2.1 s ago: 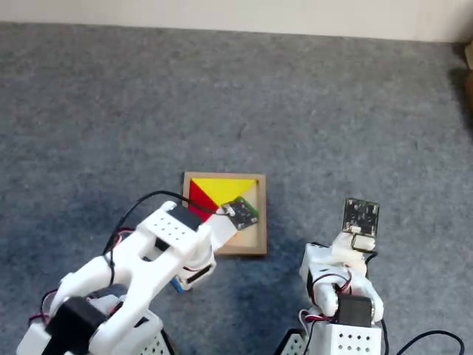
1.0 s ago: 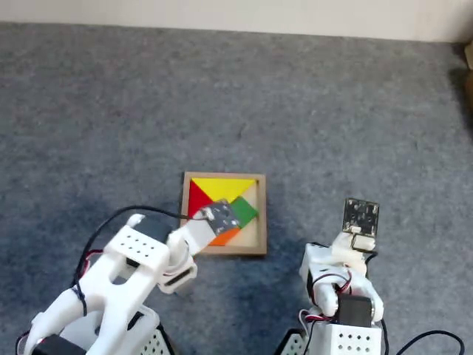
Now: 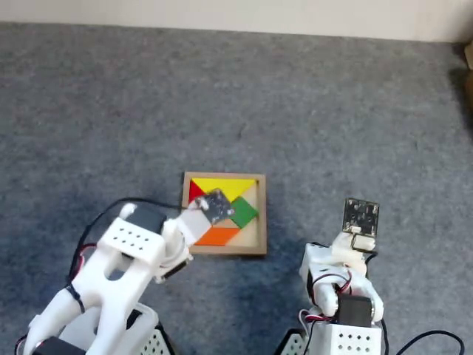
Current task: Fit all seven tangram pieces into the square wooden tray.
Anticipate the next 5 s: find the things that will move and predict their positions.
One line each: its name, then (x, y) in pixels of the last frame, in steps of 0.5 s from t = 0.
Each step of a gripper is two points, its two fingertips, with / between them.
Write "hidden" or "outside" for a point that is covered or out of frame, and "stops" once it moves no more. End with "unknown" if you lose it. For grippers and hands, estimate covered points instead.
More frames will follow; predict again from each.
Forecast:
dark blue triangle: hidden (147, 245) (147, 245) (147, 245) (147, 245) (147, 245) (147, 245) (147, 245) (174, 286) (174, 293) (174, 299)
left gripper: (156, 254)/(169, 272) (104, 234)/(120, 245) (65, 239)/(84, 242) (36, 260)/(55, 257) (7, 281)/(26, 271) (58, 255)/(89, 249) (120, 234)/(162, 231) (126, 237)/(164, 235) (137, 226)/(149, 228) (121, 228)/(132, 229) (106, 230)/(115, 230)
right gripper: (327, 248)/(316, 246) (327, 248)/(316, 246) (327, 248)/(316, 246) (327, 248)/(316, 246) (327, 248)/(316, 246) (327, 248)/(316, 246) (327, 248)/(316, 246) (327, 248)/(316, 246) (327, 248)/(316, 246) (330, 239)/(319, 237) (333, 229)/(322, 229)

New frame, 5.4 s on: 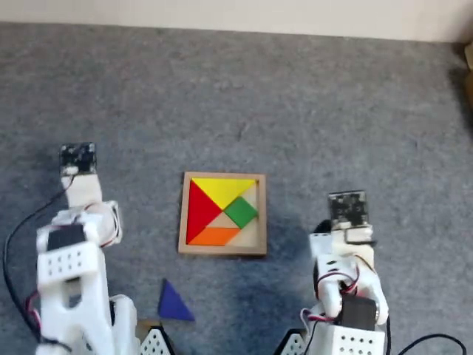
left gripper: (93, 232)/(102, 231) (86, 243)/(95, 241) (80, 254)/(89, 251) (85, 267)/(94, 264) stops
right gripper: (336, 222)/(325, 222) (289, 231)/(279, 234) (243, 239)/(233, 246) (211, 241)/(201, 250) (205, 243)/(195, 252) (201, 251)/(191, 260) (194, 269)/(179, 280) (188, 286)/(164, 303) (187, 290)/(160, 310) (198, 281)/(180, 297) (201, 277)/(185, 291)

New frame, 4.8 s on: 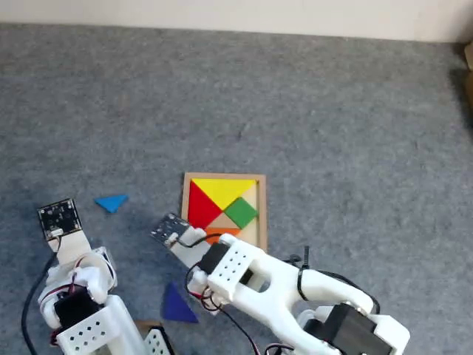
dark blue triangle: (177, 307) (177, 307) hidden hidden hidden hidden hidden hidden (256, 274) hidden hidden
right gripper: (204, 275)/(192, 288) (195, 279)/(174, 296) (191, 289)/(170, 310) (191, 296)/(173, 319) (200, 291)/(187, 310) (216, 286)/(205, 305) (250, 272)/(239, 292) (258, 260)/(247, 279) (257, 255)/(244, 274) (254, 267)/(239, 293) (254, 274)/(238, 304)

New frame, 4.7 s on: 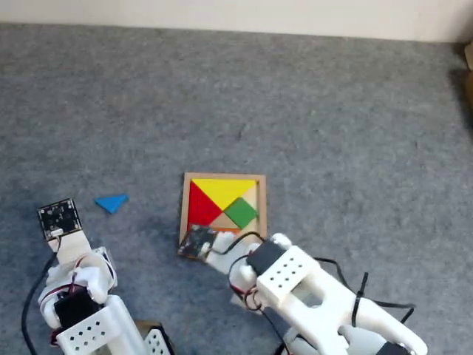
right gripper: (253, 272)/(236, 301) (255, 276)/(239, 307) (259, 277)/(244, 308) (259, 270)/(244, 300) (249, 265)/(231, 292) (243, 268)/(225, 295) (241, 271)/(225, 298) (242, 274)/(228, 298) (242, 275)/(230, 301) (247, 251)/(239, 277) (246, 234)/(240, 255)

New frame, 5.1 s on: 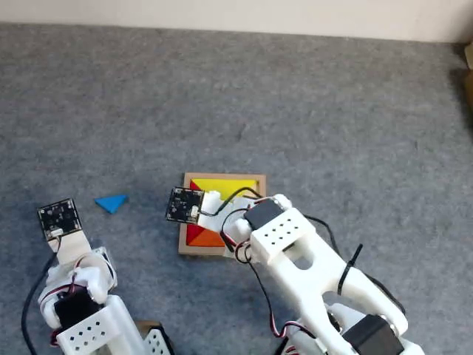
dark blue triangle: hidden (239, 228) (241, 230) hidden hidden hidden (248, 236) stops
right gripper: (246, 231)/(240, 251) (248, 220)/(234, 235) (248, 220)/(230, 231) (249, 223)/(231, 235) (249, 226)/(232, 239) (249, 228)/(233, 242) (248, 225)/(230, 240) (246, 220)/(226, 237) (289, 223)/(269, 231) (318, 232)/(304, 232) (325, 242)/(313, 241)

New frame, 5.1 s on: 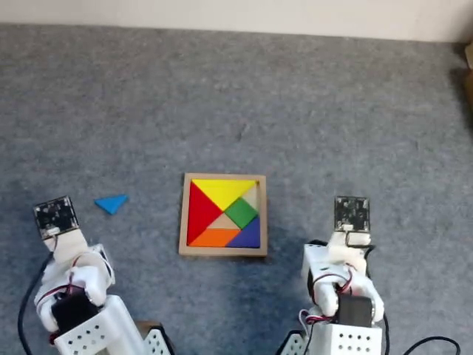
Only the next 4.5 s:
small light blue triangle: (111, 203) (111, 203) (111, 203) (111, 203) (111, 203) (111, 203) (114, 201) (117, 199) hidden (231, 223)
left gripper: (84, 266)/(93, 263) (81, 242)/(104, 252) (78, 218)/(115, 241) (80, 201)/(103, 234) (97, 195)/(118, 225) (103, 194)/(120, 221) (111, 192)/(129, 212) (139, 187)/(156, 202) (196, 181)/(208, 196) (221, 176)/(234, 204)

